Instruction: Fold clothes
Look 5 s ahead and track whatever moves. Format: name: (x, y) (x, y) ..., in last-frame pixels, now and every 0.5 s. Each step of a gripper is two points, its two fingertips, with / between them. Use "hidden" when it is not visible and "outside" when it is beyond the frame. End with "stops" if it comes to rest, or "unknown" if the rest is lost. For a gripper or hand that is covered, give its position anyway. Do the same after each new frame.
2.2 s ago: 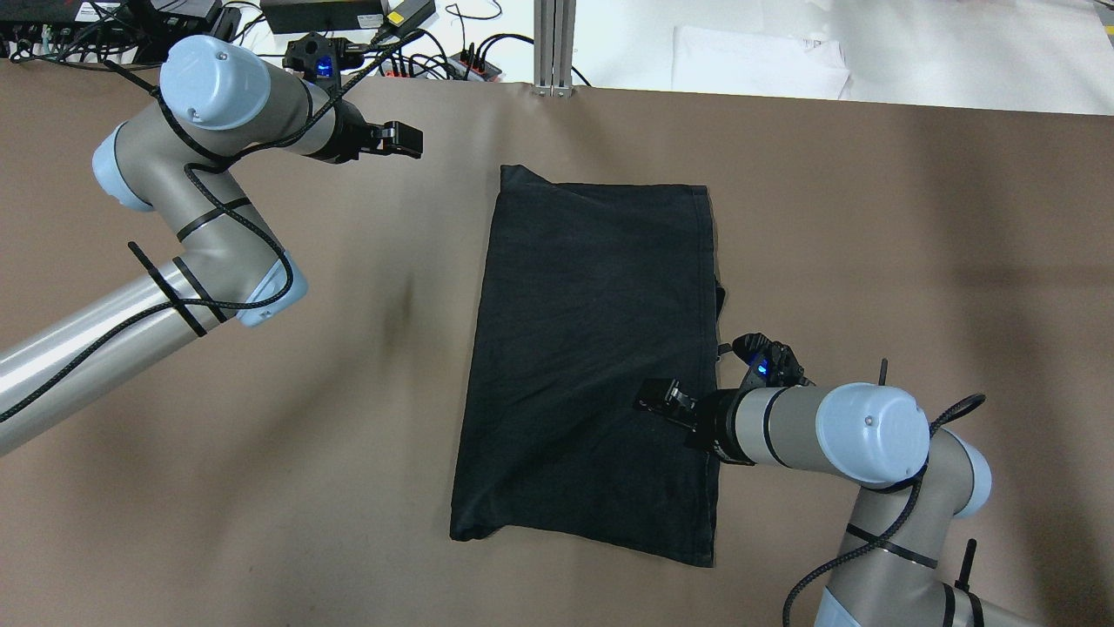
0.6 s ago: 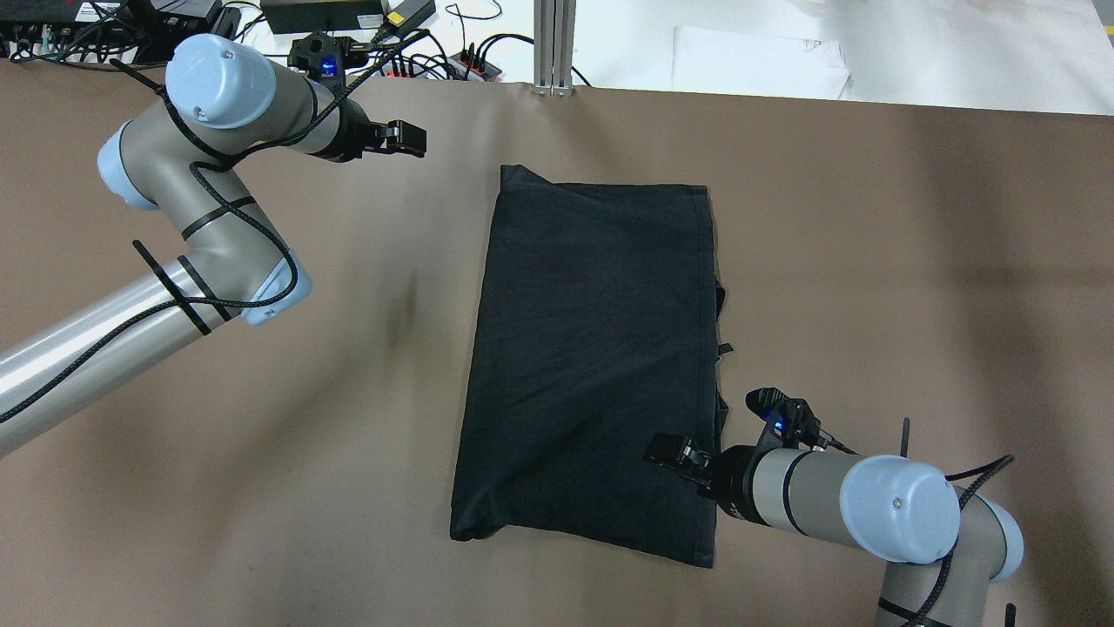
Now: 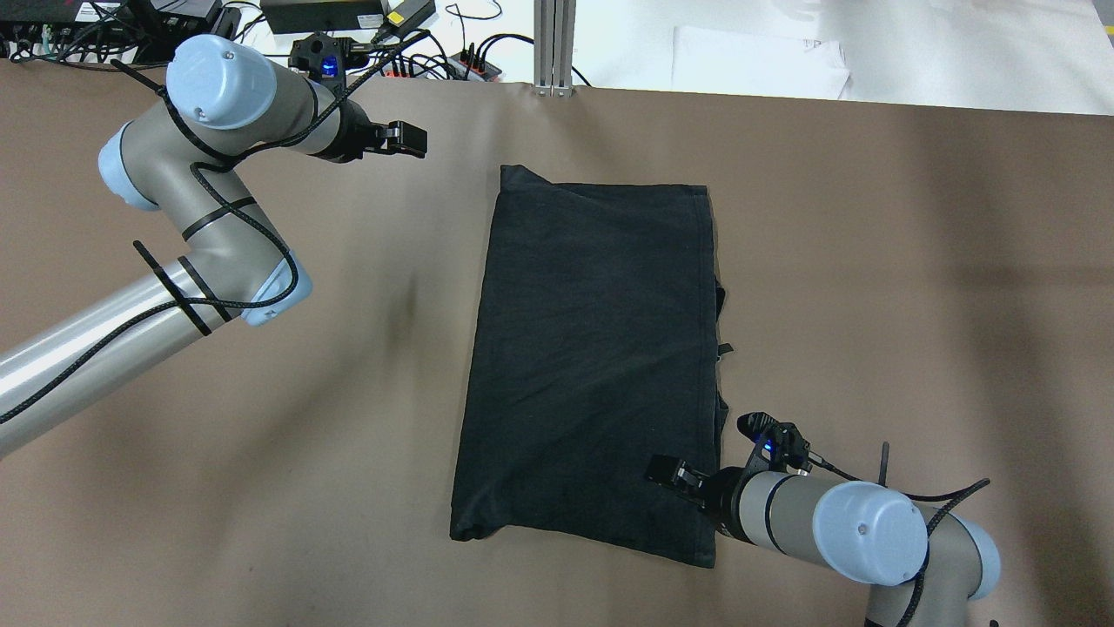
black garment: (592, 364) (592, 364) (591, 362) (585, 357) (582, 353) (581, 350) stops
robot's left gripper: (365, 151)/(422, 150) (366, 151)/(423, 150) (369, 149)/(426, 147) (371, 148)/(428, 146) (370, 147)/(427, 145) (375, 145)/(432, 142) (417, 178)/(474, 164) (415, 276)/(468, 257) (435, 386)/(484, 371) (427, 447)/(476, 435) (407, 478)/(457, 468)
robot's right gripper: (650, 473)/(699, 504) (645, 483)/(695, 513) (632, 485)/(681, 514) (618, 479)/(655, 501) (625, 483)/(629, 486) (622, 475)/(626, 478) (618, 473)/(622, 476) (622, 459)/(626, 462) (626, 450)/(631, 453) stops

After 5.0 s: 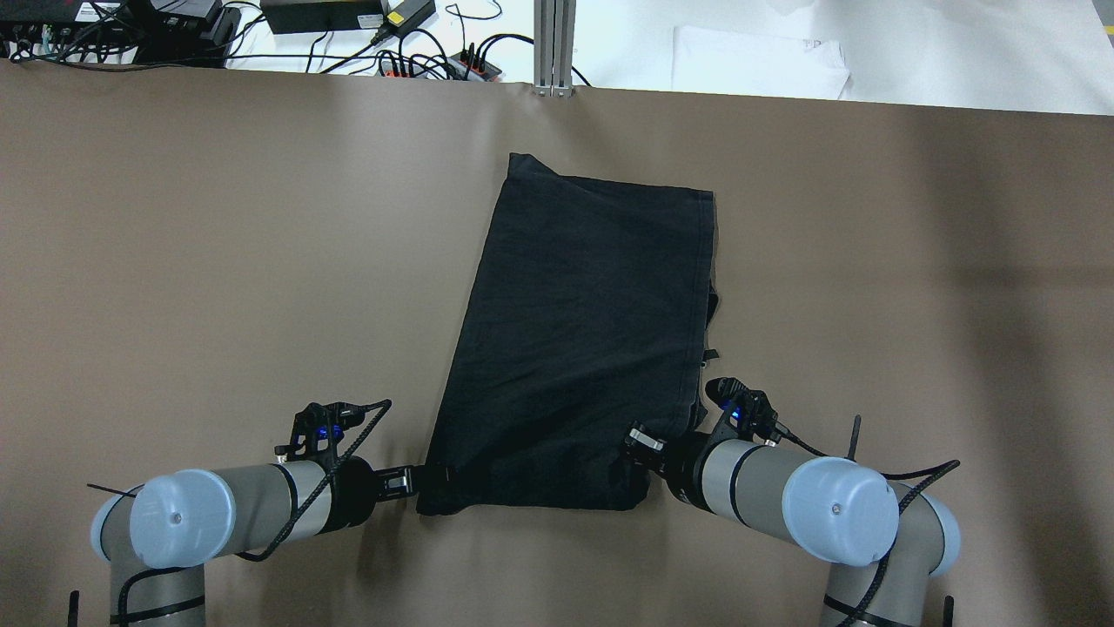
black garment: (580, 343) (580, 343) (582, 344) (584, 358) (589, 382) (597, 399) (601, 380) (601, 357) (602, 346) (608, 341) (609, 339)
robot's left gripper: (407, 475)/(456, 466) (409, 486)/(457, 478) (441, 502)/(458, 499) (463, 507)/(464, 507) (469, 506)/(471, 505) (434, 497)/(436, 497) (473, 388)/(475, 388) (495, 306)/(496, 305) (512, 271)/(514, 270) (513, 261)/(515, 261) (512, 256)/(532, 249)
robot's right gripper: (624, 447)/(628, 450) (625, 446)/(629, 449) (624, 442)/(628, 446) (623, 452)/(627, 455) (631, 529)/(636, 532) (632, 555)/(637, 558) (641, 483)/(645, 486) (671, 377)/(675, 381) (685, 326)/(688, 329) (685, 312)/(689, 316) (682, 294)/(705, 315)

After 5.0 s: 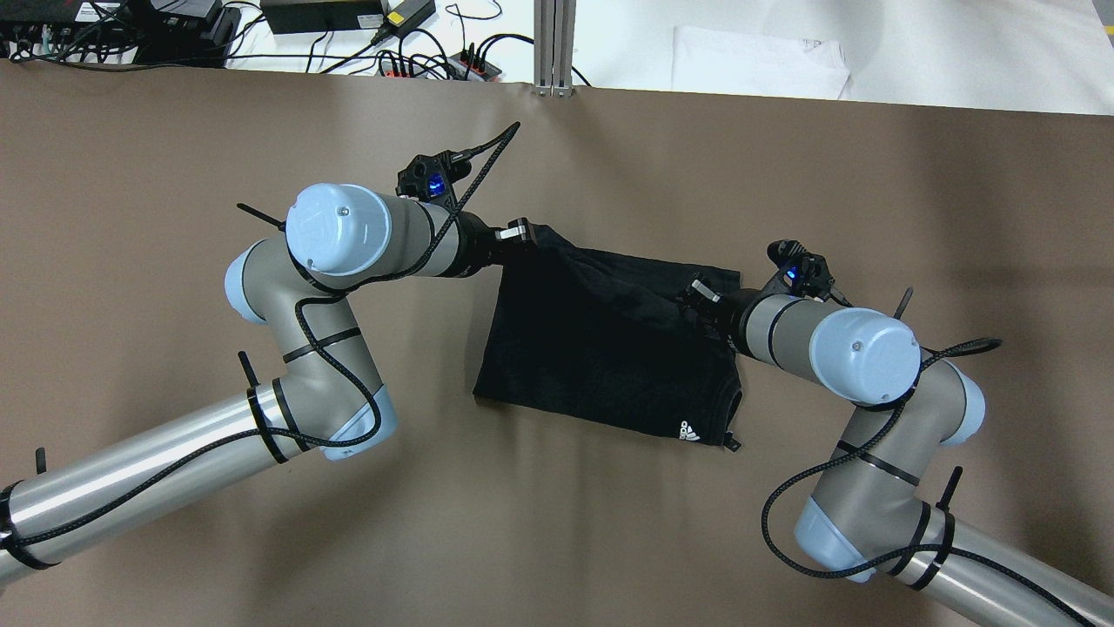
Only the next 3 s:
robot's left gripper: (514, 257)/(529, 251) (482, 230)/(530, 213) (428, 191)/(482, 174) (384, 178)/(438, 165) (374, 183)/(427, 172) (376, 186)/(427, 175) (368, 159)/(420, 149)
robot's right gripper: (682, 296)/(702, 314) (662, 277)/(705, 316) (606, 345)/(659, 373) (604, 343)/(661, 354) (656, 256)/(710, 261) (716, 201)/(772, 205) (832, 177)/(891, 175)

